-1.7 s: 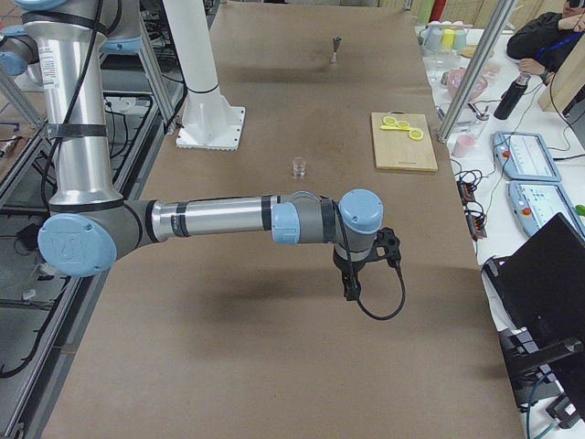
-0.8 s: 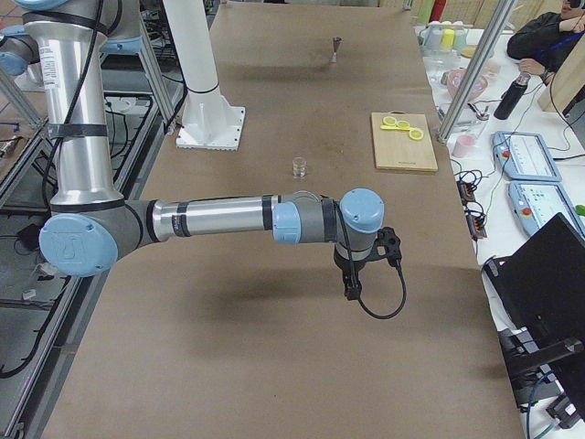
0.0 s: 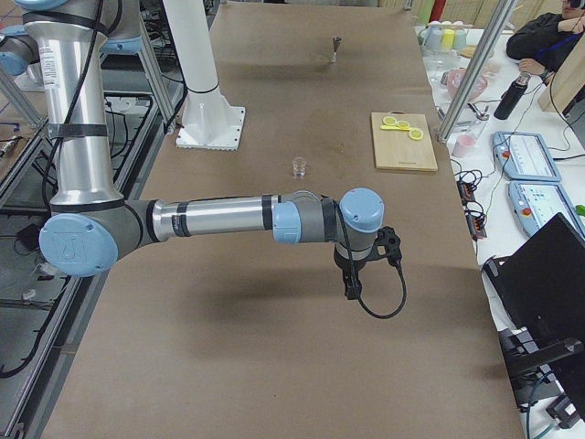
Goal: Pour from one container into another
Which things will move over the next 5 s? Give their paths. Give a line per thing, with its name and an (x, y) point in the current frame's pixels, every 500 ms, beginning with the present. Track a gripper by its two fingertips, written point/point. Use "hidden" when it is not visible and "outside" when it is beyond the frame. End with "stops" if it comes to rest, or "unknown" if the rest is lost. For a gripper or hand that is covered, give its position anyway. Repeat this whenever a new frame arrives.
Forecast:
robot's right gripper: (342, 262)/(349, 293) (343, 262)/(350, 293) (343, 261)/(350, 293) (344, 261)/(351, 292) (344, 260)/(351, 291) (346, 256)/(354, 287) (347, 249)/(357, 279) (351, 240)/(366, 267) (355, 223)/(373, 246) (353, 205)/(375, 226) (346, 192)/(371, 207)

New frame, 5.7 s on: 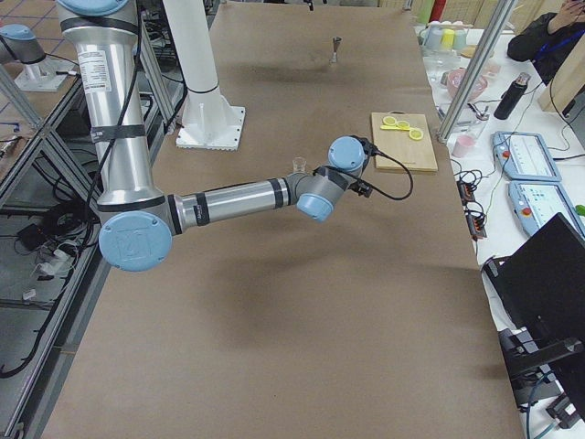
robot's left gripper: (324, 7)/(311, 14) (325, 4)/(312, 16) (321, 5)/(310, 16) (320, 10)/(313, 19) (312, 16)/(307, 27) (305, 24)/(301, 35) (303, 33)/(299, 44) (304, 39)/(302, 50) (311, 41)/(311, 51) (322, 44)/(325, 53) (331, 47)/(334, 55)
robot's right gripper: (333, 179)/(358, 191) (315, 172)/(340, 179) (301, 168)/(325, 171) (287, 173)/(310, 175) (281, 175)/(303, 177) (284, 175)/(306, 176) (288, 172)/(310, 173) (289, 170)/(310, 170) (288, 168)/(309, 169) (288, 168)/(306, 169) (295, 170)/(306, 171)

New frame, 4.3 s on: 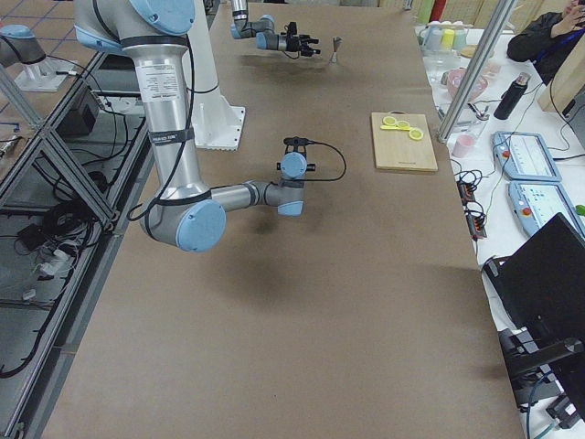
steel jigger: (335, 49) (335, 49) (335, 49) (337, 50) (343, 52) (349, 54) hidden hidden hidden hidden hidden
robot's left gripper: (317, 43)/(319, 52) (328, 46)/(331, 54) (333, 47)/(337, 56) (336, 50)/(339, 56) (339, 50)/(340, 52) (348, 53)/(349, 56) (362, 63)/(362, 66) (371, 64)/(370, 67) (365, 74)/(364, 77) (360, 94)/(358, 98) (360, 94)/(358, 97)
robot's right gripper: (287, 168)/(308, 169) (292, 169)/(304, 170) (301, 170)/(313, 170) (317, 169)/(329, 169) (329, 165)/(342, 164) (343, 156)/(356, 156) (344, 129)/(358, 130) (345, 117)/(359, 119) (348, 112)/(363, 113) (350, 104)/(364, 105) (349, 102)/(363, 103)

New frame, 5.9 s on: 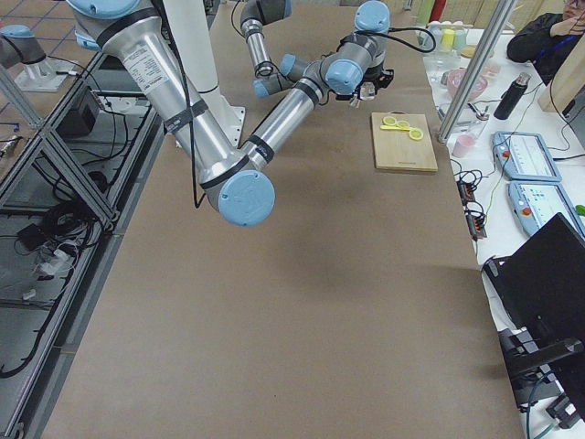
small clear glass: (367, 91) (373, 89) (379, 88) (380, 86) (375, 85) stops
robot's right gripper: (360, 93)/(375, 93) (362, 94)/(376, 93) (373, 92)/(387, 91) (371, 90)/(384, 89) (368, 90)/(381, 88) (365, 92)/(377, 91) stops

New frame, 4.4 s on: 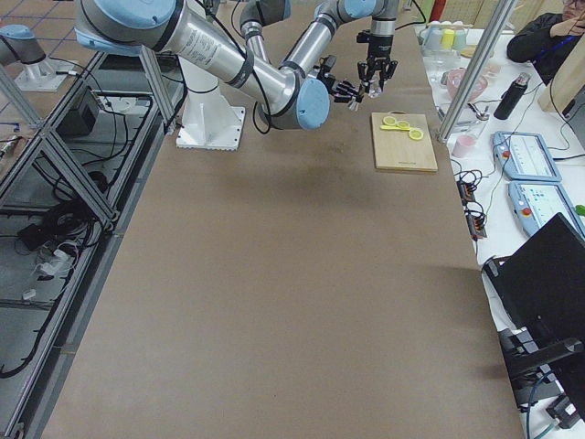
small clear glass: (375, 89) (376, 89) (374, 88) (372, 87) (371, 85) (373, 84) (381, 88) (376, 109) (371, 133) hidden hidden
steel jigger: (358, 97) (358, 97) (358, 97) (358, 97) (358, 97) (358, 96) (358, 94) (354, 83) (349, 70) (342, 57) (333, 43)
robot's left gripper: (364, 97)/(363, 101) (364, 97)/(363, 101) (364, 97)/(363, 101) (364, 97)/(363, 101) (364, 98)/(362, 101) (364, 98)/(362, 101) (363, 96)/(362, 100) (361, 88)/(359, 91) (354, 74)/(352, 77) (347, 62)/(346, 65) (339, 47)/(337, 50)
robot's right gripper: (367, 94)/(379, 93) (368, 94)/(379, 93) (367, 91)/(378, 90) (365, 91)/(376, 90) (362, 90)/(372, 89) (368, 89)/(380, 87) (373, 93)/(385, 91) (372, 112)/(385, 111) (366, 137)/(380, 135) (352, 150)/(366, 149) (343, 163)/(356, 161)

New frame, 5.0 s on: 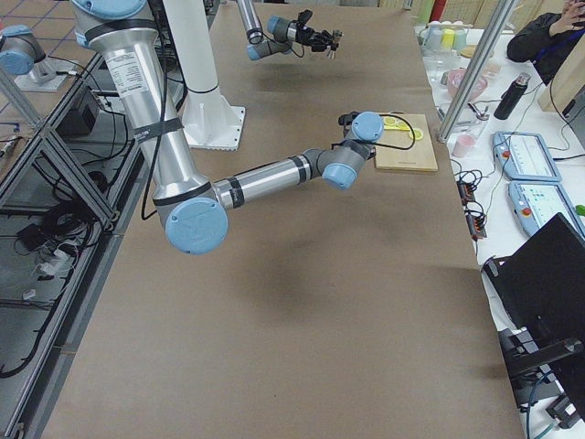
steel jigger: (334, 44) (329, 32) (329, 29) (329, 30) (328, 34) (328, 36) (328, 38) (327, 39) stops
robot's left gripper: (339, 48)/(337, 51) (332, 36)/(330, 38) (333, 30)/(332, 32) (331, 31)/(331, 32) (330, 39)/(330, 41) (329, 43)/(330, 45) (330, 39)/(331, 41) (330, 38)/(331, 40) (329, 40)/(330, 42) stops
robot's right gripper: (343, 162)/(356, 161) (338, 176)/(351, 174) (333, 188)/(345, 186) (329, 202)/(341, 200) (326, 208)/(339, 206) (324, 212)/(337, 210) (323, 215)/(336, 213) (322, 218)/(335, 215) (322, 218)/(335, 215) (321, 216)/(339, 213) (319, 215)/(343, 211)

